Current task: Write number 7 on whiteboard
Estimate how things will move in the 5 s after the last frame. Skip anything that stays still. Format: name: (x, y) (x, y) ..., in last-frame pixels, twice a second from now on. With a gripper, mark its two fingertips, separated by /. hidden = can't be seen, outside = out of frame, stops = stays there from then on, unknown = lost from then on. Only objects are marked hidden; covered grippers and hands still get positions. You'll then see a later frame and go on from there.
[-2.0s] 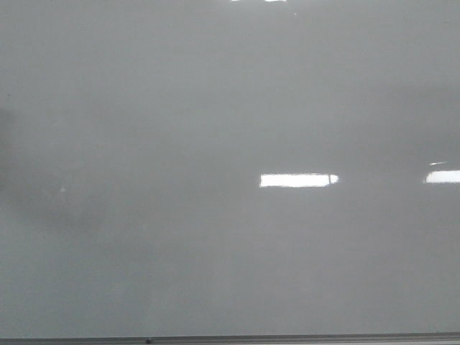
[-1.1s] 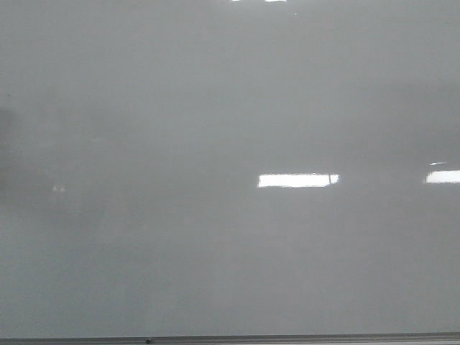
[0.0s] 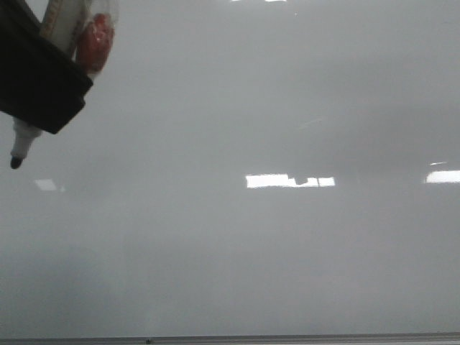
black whiteboard marker with taped red piece: (56, 40) (62, 41) (69, 43) (73, 41) (94, 39) (193, 16) (343, 18) (335, 19) (264, 39) (164, 88) (234, 73)
left gripper: (71, 117)/(80, 91) (75, 122)/(85, 95) (80, 127)/(90, 99) (83, 126)/(94, 98) (82, 127)/(91, 92) (78, 121)/(95, 56) outside outside outside outside outside
right gripper: outside outside (101, 0)/(146, 7) (88, 19)/(136, 27) (118, 16)/(141, 26) (214, 2)/(232, 6) (367, 12)/(377, 22) (352, 14)/(359, 25) (272, 32)/(280, 42) (164, 79)/(173, 86) (237, 63)/(247, 72)

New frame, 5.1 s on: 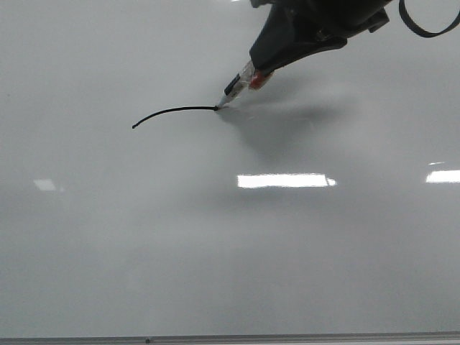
black whiteboard marker with taped red piece: (252, 69) (188, 77) (125, 86) (64, 81) (9, 61) hidden hidden hidden hidden hidden hidden
right gripper: (255, 59)/(264, 69) (194, 65)/(211, 79) (133, 70)/(159, 88) (74, 65)/(106, 85) (22, 47)/(56, 68) outside outside outside outside outside outside

